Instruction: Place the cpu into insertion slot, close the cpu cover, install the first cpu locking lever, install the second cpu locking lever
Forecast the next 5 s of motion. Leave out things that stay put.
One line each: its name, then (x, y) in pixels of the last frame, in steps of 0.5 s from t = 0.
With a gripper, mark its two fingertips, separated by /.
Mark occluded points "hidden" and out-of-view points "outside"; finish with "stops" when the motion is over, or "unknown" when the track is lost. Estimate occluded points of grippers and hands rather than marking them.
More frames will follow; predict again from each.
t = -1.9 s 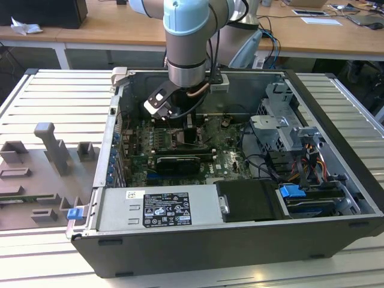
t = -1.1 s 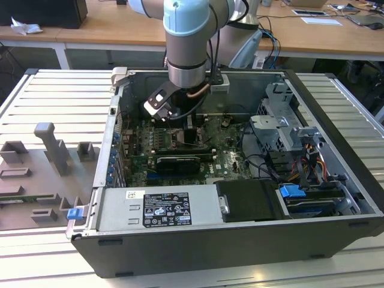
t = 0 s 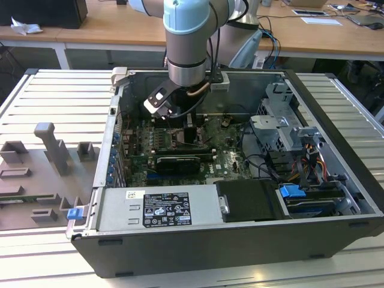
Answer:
gripper: (189, 145)/(187, 131) (189, 143)/(187, 129) (189, 140)/(188, 132) (189, 136)/(189, 136) (189, 135)/(189, 135) (189, 135)/(189, 134) (189, 134)/(189, 133) (189, 131)/(189, 131) (190, 131)/(190, 131) stops

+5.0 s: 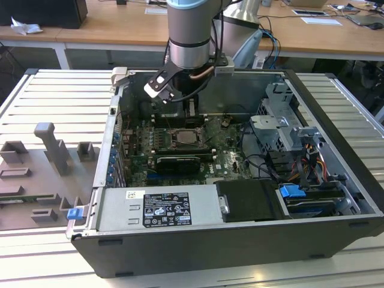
gripper: (190, 128)/(190, 128) (192, 126)/(192, 125) (194, 125)/(194, 125) (197, 125)/(197, 125) (197, 122)/(197, 122) (199, 121)/(199, 121) (201, 120)/(201, 120) (202, 119)/(202, 119) (207, 119)/(207, 118) (212, 118)/(211, 118) (218, 120)/(218, 119)

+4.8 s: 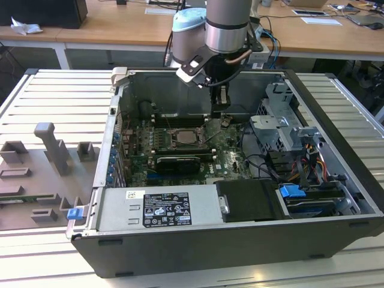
metal CPU socket cover: (212, 129) (212, 129) (212, 129) (212, 129) (211, 129) (211, 128) (210, 128) (208, 128) (205, 128) (203, 127) (200, 127)
gripper: (216, 118)/(216, 118) (221, 120)/(221, 120) (226, 121)/(226, 121) (227, 124)/(227, 123) (225, 125)/(225, 125) (225, 125)/(224, 125) (223, 125)/(223, 125) (220, 125)/(220, 125) (217, 125)/(217, 125) (213, 125)/(213, 125) (206, 126)/(206, 126)

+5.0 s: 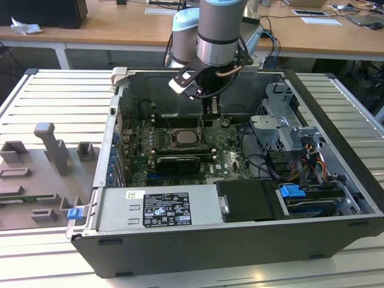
metal CPU socket cover: (200, 127) (189, 136) stops
gripper: (206, 126)/(206, 126) (198, 128)/(198, 128) (193, 130)/(193, 130) (190, 130)/(190, 130) (189, 131)/(189, 130) (187, 131)/(187, 130) (187, 129)/(187, 129) (188, 123)/(188, 122) stops

